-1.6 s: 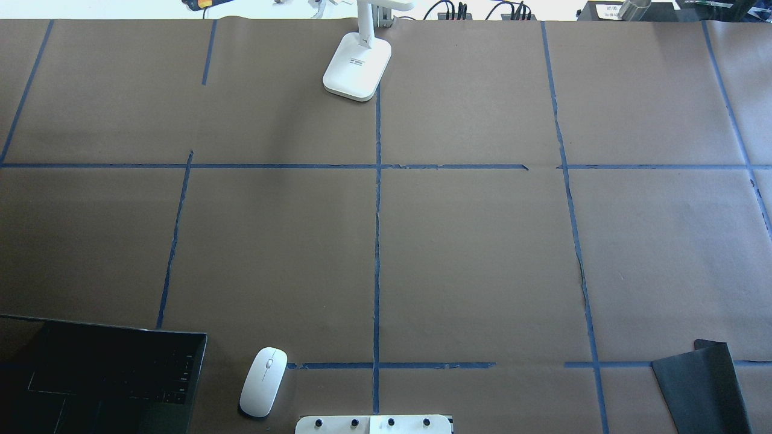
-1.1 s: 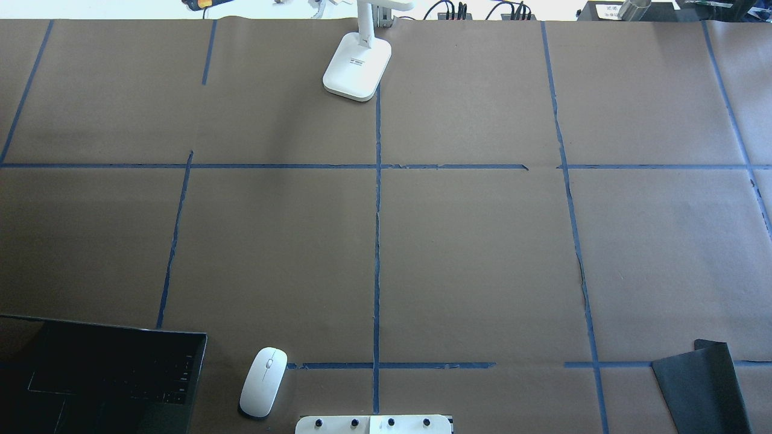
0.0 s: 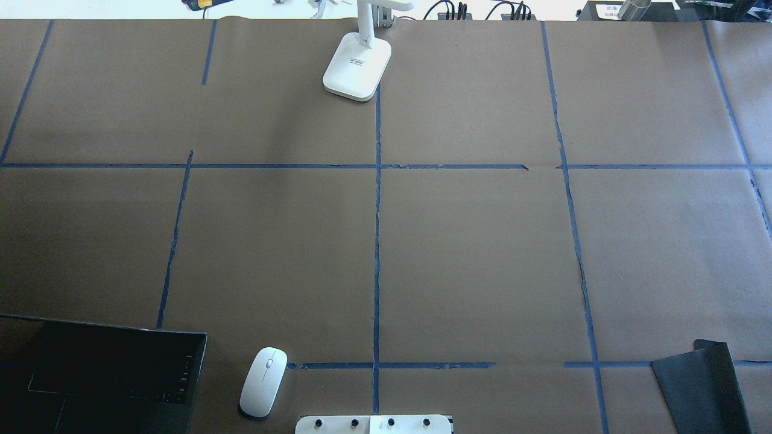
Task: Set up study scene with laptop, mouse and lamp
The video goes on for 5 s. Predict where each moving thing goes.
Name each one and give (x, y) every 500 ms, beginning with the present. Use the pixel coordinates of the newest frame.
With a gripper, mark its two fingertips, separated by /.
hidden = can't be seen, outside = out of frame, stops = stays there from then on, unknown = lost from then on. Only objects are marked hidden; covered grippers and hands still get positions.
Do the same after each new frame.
gray open laptop: (101, 383) (101, 383) (101, 383) (101, 383) (101, 383) (101, 383) (101, 382) (101, 381) (165, 322) (220, 267) (295, 215)
robot's left gripper: outside outside outside outside/(23, 303) (12, 352)/(66, 301) (40, 350)/(77, 306) (61, 326)/(68, 312) (81, 309)/(82, 305) (148, 242)/(149, 239) (230, 174)/(231, 171) (316, 130)/(317, 127)

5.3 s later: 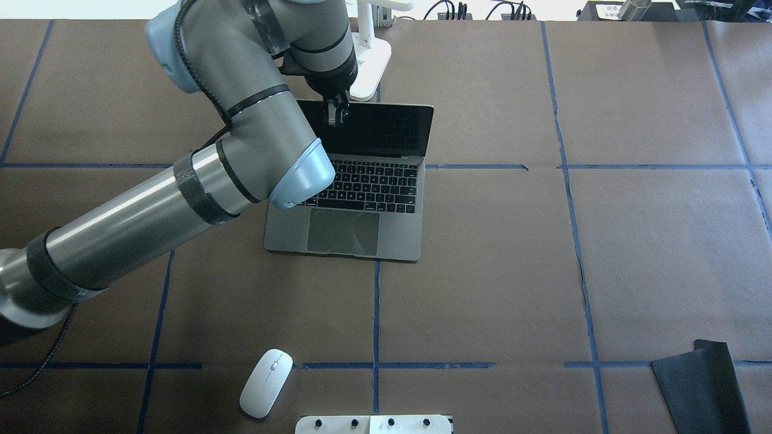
robot's left gripper: (346, 117)/(346, 114) (351, 116)/(351, 113) (348, 117)/(348, 115) (351, 130)/(355, 96) (311, 157)/(329, 104) (260, 206)/(285, 150) (261, 262)/(295, 211) (246, 321)/(294, 282) (249, 341)/(299, 307) stops
robot's right gripper: outside outside outside outside outside outside (722, 269)/(770, 278) (701, 305)/(749, 313) (701, 336)/(747, 342) (706, 358)/(748, 364) (710, 364)/(743, 368)

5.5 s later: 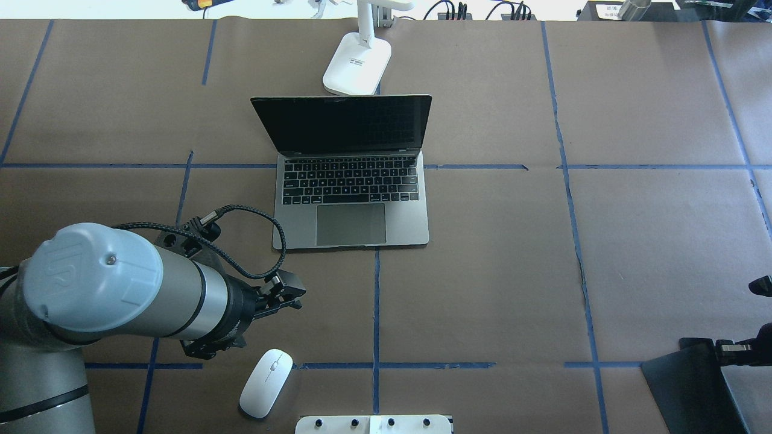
dark mouse pad: (692, 392) (649, 376) (577, 308) (525, 248) (494, 197) (484, 186) stops
robot's left gripper: (246, 338)/(297, 304) (246, 336)/(296, 301) (245, 336)/(296, 301) (244, 336)/(295, 301) (234, 339)/(287, 303) (230, 347)/(284, 313) (225, 373)/(284, 358) (231, 397)/(287, 389) (236, 385)/(290, 398) (252, 377)/(297, 403) (253, 367)/(294, 396)
robot's right gripper: (719, 365)/(720, 365) (662, 335)/(662, 335) (595, 279)/(595, 279) (545, 200)/(546, 200) (515, 157)/(516, 157) (508, 155)/(509, 156) (505, 139)/(529, 149) (536, 113)/(570, 132) (550, 110)/(584, 130) (557, 113)/(591, 133) (558, 115)/(592, 135)

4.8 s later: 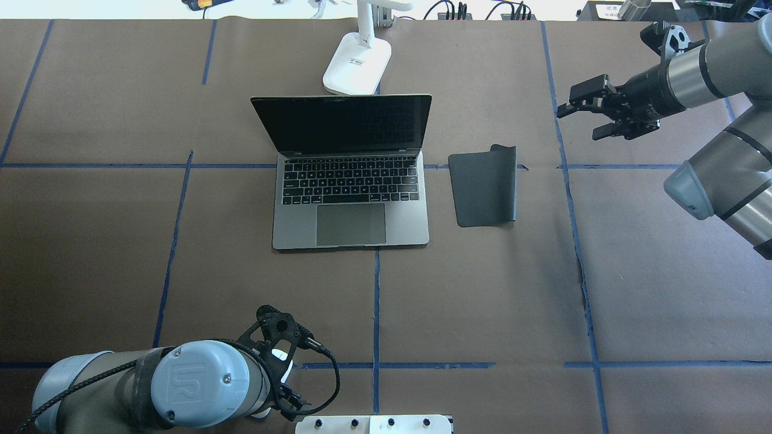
white computer mouse: (265, 383) (265, 383) (265, 383) (265, 383) (265, 383) (266, 384) (270, 382) (295, 360) (347, 317) (401, 273) (432, 243)
robot's left gripper: (254, 371)/(296, 401) (250, 361)/(290, 390) (247, 363)/(288, 391) (252, 370)/(292, 398) (251, 372)/(290, 399) (256, 375)/(286, 396) (259, 375)/(285, 394) (286, 351)/(313, 368) (332, 311)/(362, 326) (388, 270)/(419, 279) (445, 225)/(476, 228)
robot's right gripper: (558, 115)/(592, 135) (559, 115)/(592, 135) (560, 116)/(593, 136) (559, 117)/(593, 137) (558, 117)/(592, 137) (557, 117)/(591, 137) (557, 117)/(591, 137) (563, 114)/(597, 135) (583, 111)/(616, 133) (606, 126)/(638, 146) (627, 137)/(660, 155)

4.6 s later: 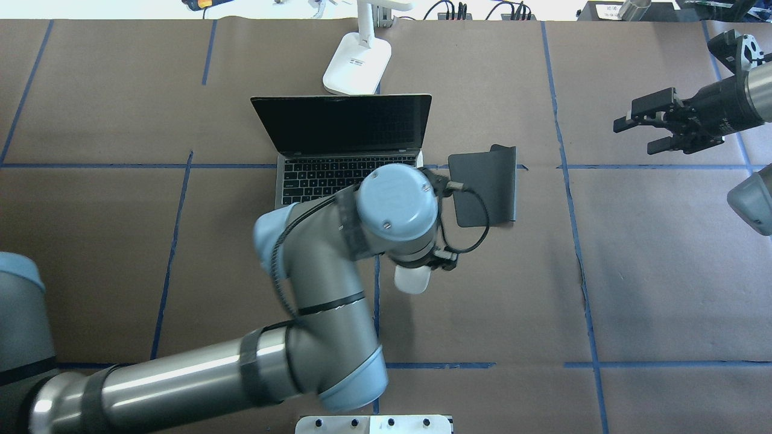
white computer mouse: (414, 263) (438, 237) (461, 212) (480, 190) stops
robot's left gripper: (401, 260)/(432, 268) (454, 218)/(485, 220) (474, 200)/(504, 201) (468, 192)/(496, 192) (470, 190)/(498, 190) (474, 187)/(503, 187) (474, 189)/(503, 189) (475, 190)/(503, 190) (468, 189)/(509, 189) (476, 185)/(520, 183) (492, 181)/(540, 178)
robot's right gripper: (611, 128)/(643, 148) (632, 138)/(665, 157) (647, 141)/(680, 159) (648, 143)/(681, 161) (648, 144)/(681, 162) (648, 144)/(681, 162) (649, 144)/(682, 162) (648, 144)/(681, 162) (648, 144)/(681, 162) (649, 142)/(682, 160) (656, 138)/(689, 157)

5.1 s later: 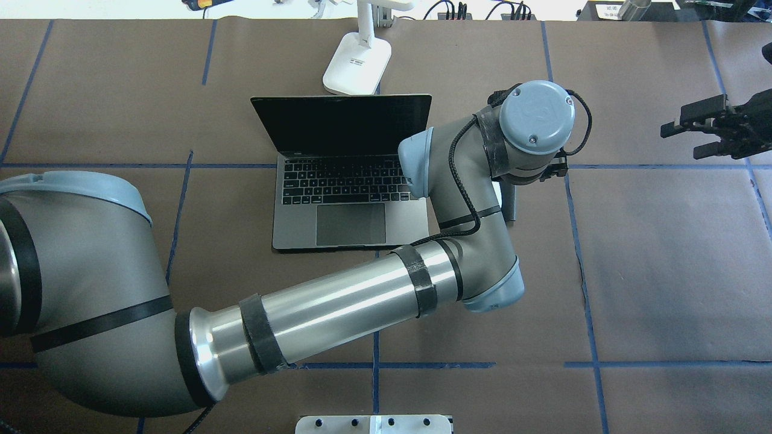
robot's left gripper: (490, 182)/(539, 179) (446, 188)/(497, 186) (371, 188)/(421, 192) (289, 165)/(335, 175) (189, 138)/(234, 154) (63, 135)/(107, 158) outside outside outside outside outside
robot's right gripper: (661, 135)/(693, 155) (679, 126)/(711, 146) (708, 126)/(739, 146) (739, 132)/outside outside outside outside outside outside outside outside

